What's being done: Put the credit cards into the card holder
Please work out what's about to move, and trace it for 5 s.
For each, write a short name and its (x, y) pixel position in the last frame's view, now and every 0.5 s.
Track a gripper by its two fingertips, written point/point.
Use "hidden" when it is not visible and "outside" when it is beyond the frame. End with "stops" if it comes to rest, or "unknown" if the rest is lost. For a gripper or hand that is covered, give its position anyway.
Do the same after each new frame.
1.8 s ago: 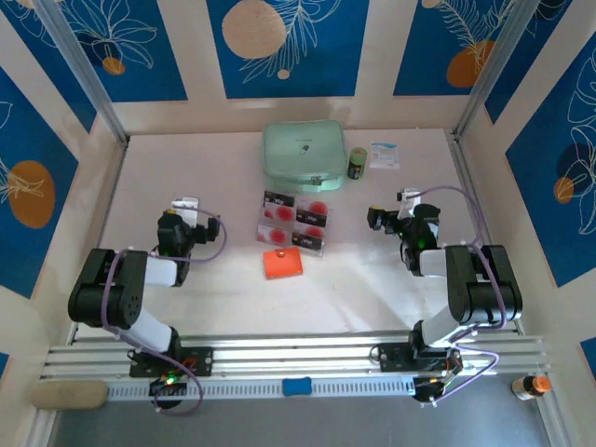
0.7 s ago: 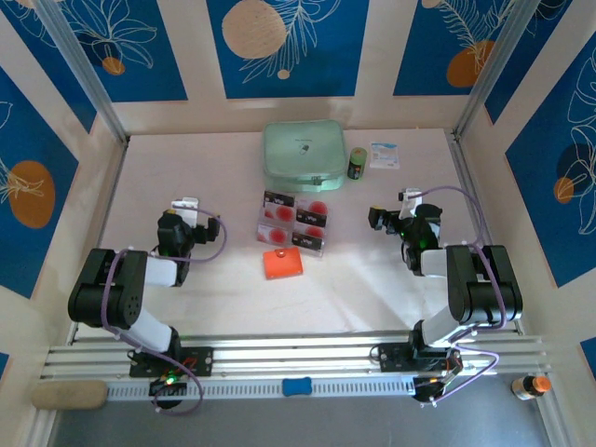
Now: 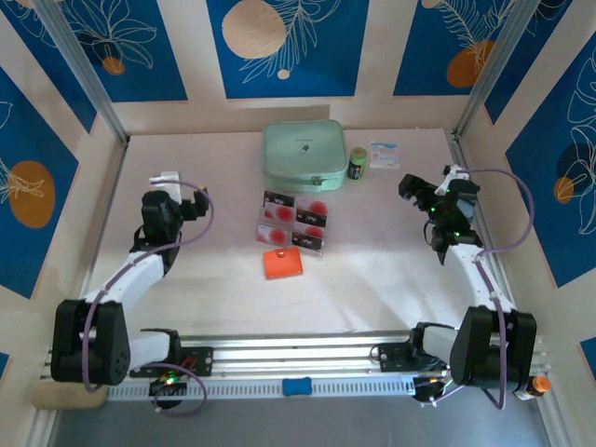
clear rack of red and black credit cards: (292, 223) (292, 223) (292, 223) (292, 223) (292, 223) (292, 223) (292, 223) (293, 222) (305, 217) (327, 210) (338, 207)
robot's left gripper: (165, 192)/(199, 190) (188, 222)/(220, 217) (205, 238)/(238, 235) (224, 244)/(256, 244) (236, 227)/(268, 227) (238, 216)/(270, 218) (215, 213)/(247, 209) (211, 224)/(242, 220) (229, 223)/(259, 222) (255, 211)/(285, 212) (263, 210)/(293, 212)
robot's right gripper: (408, 179)/(436, 192) (333, 235)/(362, 237) (321, 260)/(352, 258) (323, 256)/(354, 254) (324, 256)/(355, 255) (325, 255)/(355, 255) (322, 256)/(352, 255) (317, 248)/(347, 246) (335, 239)/(366, 239) (359, 225)/(390, 230) (362, 219)/(393, 225)

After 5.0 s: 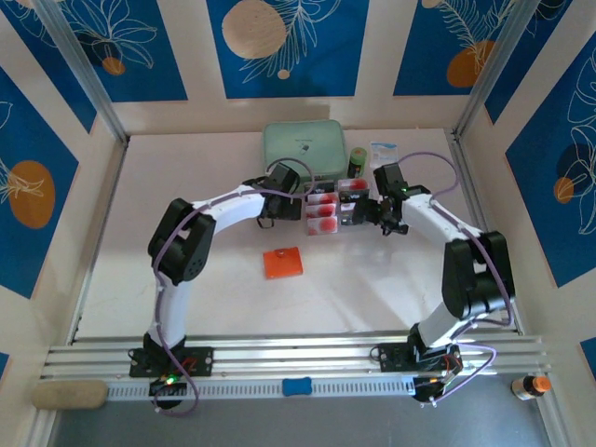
orange card holder: (282, 263) (282, 263) (282, 263) (282, 263) (282, 263) (276, 261) (276, 246) (278, 225) (282, 200) (281, 191) (278, 191)
robot's left gripper: (263, 210)/(293, 212) (242, 204)/(274, 205) (221, 245)/(253, 240) (225, 251)/(256, 243) (227, 252)/(257, 244) (228, 253)/(259, 245) (231, 253)/(260, 243) (236, 228)/(258, 210) (252, 206)/(261, 186) (262, 204)/(268, 182) (266, 196)/(269, 182)
robot's right gripper: (362, 219)/(393, 225) (356, 217)/(382, 224) (309, 264)/(325, 267) (301, 262)/(313, 266) (295, 256)/(303, 259) (293, 254)/(293, 254) (288, 254)/(288, 254) (293, 214)/(293, 214) (304, 193)/(304, 193) (299, 186)/(299, 186) (295, 186)/(295, 186)

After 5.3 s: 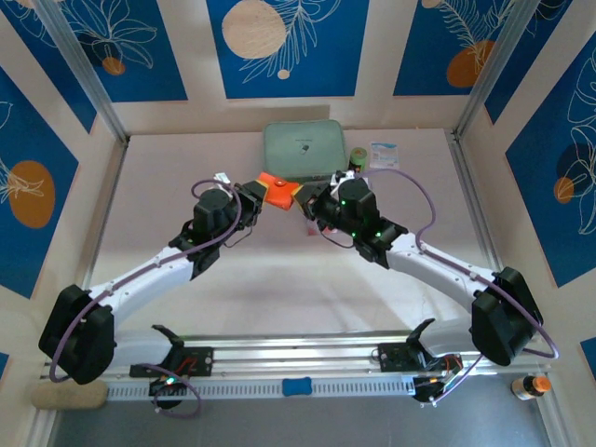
orange card holder: (277, 191) (284, 209) (294, 224) (299, 225) (300, 221) (294, 215) (292, 208) (294, 202) (294, 195) stops
robot's left gripper: (266, 188)/(267, 186) (272, 201)/(273, 200) (290, 216)/(291, 216) (294, 213)/(295, 212) (297, 213)/(298, 213) (285, 202)/(286, 201) (287, 199)/(287, 198) (288, 192)/(288, 191) (287, 185)/(286, 184) stops
robot's right gripper: (295, 193)/(295, 193) (334, 212)/(347, 225) (304, 222)/(326, 222) (303, 223)/(319, 220) (334, 221)/(340, 220) (331, 208)/(351, 213) (297, 201)/(316, 204) (315, 198)/(325, 203) (317, 194)/(323, 201) (317, 190)/(320, 198) (307, 182)/(317, 194)

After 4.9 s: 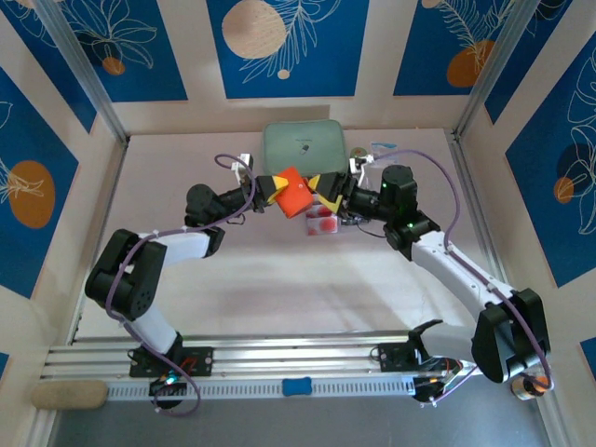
orange card holder: (293, 192) (293, 192) (294, 192) (294, 191) (295, 191) (303, 207) (310, 223) (312, 236) (314, 243) (312, 255) (310, 262)
robot's left gripper: (286, 183)/(286, 182) (286, 183)/(286, 182) (287, 183)/(287, 182) (288, 182)/(288, 181) (289, 183)/(289, 182) (291, 192)/(289, 178) (277, 195)/(291, 183) (271, 221)/(302, 221) (279, 227)/(311, 235) (271, 237)/(301, 250) (265, 243)/(294, 258)
robot's right gripper: (311, 184)/(319, 195) (308, 182)/(316, 191) (313, 185)/(318, 193) (308, 187)/(310, 192) (307, 188)/(307, 189) (313, 203)/(313, 203) (323, 218)/(323, 218) (325, 229)/(325, 229) (327, 238)/(327, 238) (330, 247)/(330, 247) (326, 259)/(330, 263)

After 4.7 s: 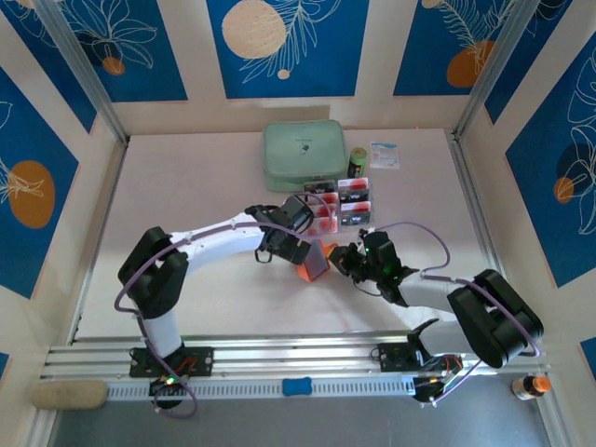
orange card holder: (311, 260) (309, 263) (306, 265) (303, 265) (299, 266) (295, 266) (291, 266) (285, 265) (281, 261) stops
robot's left gripper: (268, 239)/(297, 253) (264, 243)/(292, 259) (263, 239)/(290, 257) (264, 236)/(291, 254) (261, 234)/(290, 243) (266, 245)/(297, 246) (247, 254)/(279, 260) (234, 254)/(263, 266) (233, 249)/(262, 263) (232, 248)/(261, 263) (235, 242)/(264, 258)
robot's right gripper: (329, 254)/(329, 254) (328, 260)/(334, 266) (328, 259)/(328, 259) (310, 269)/(310, 269) (294, 273)/(294, 273) (290, 272)/(290, 272) (291, 271)/(291, 271) (293, 270)/(293, 270) (293, 247)/(293, 247) (303, 249)/(303, 249) (302, 242)/(315, 244)

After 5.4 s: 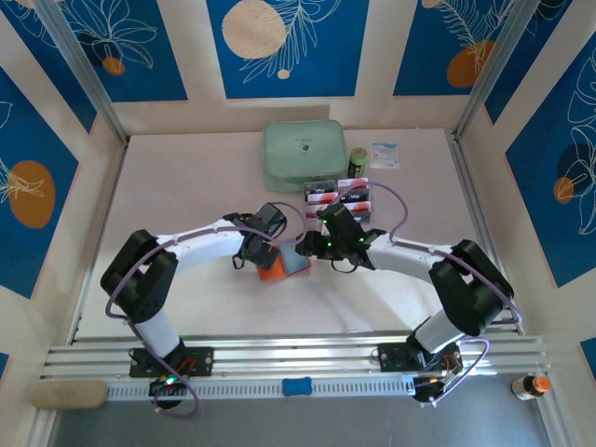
orange card holder: (283, 260) (283, 262) (282, 267) (297, 269) (298, 271) (294, 270) (293, 269) (292, 266) stops
robot's left gripper: (236, 241)/(264, 257) (238, 239)/(267, 255) (262, 233)/(293, 239) (289, 259)/(317, 253) (280, 255)/(308, 249) (263, 261)/(292, 257) (263, 249)/(293, 245) (296, 249)/(320, 239) (274, 266)/(299, 256) (269, 267)/(297, 263) (265, 266)/(296, 266)
robot's right gripper: (300, 245)/(317, 247) (313, 244)/(313, 244) (311, 258)/(311, 258) (318, 263)/(318, 263) (320, 263)/(320, 263) (321, 263)/(321, 263) (321, 260)/(321, 260) (321, 260)/(321, 260) (323, 261)/(323, 261) (322, 259)/(326, 261) (322, 247)/(327, 249)

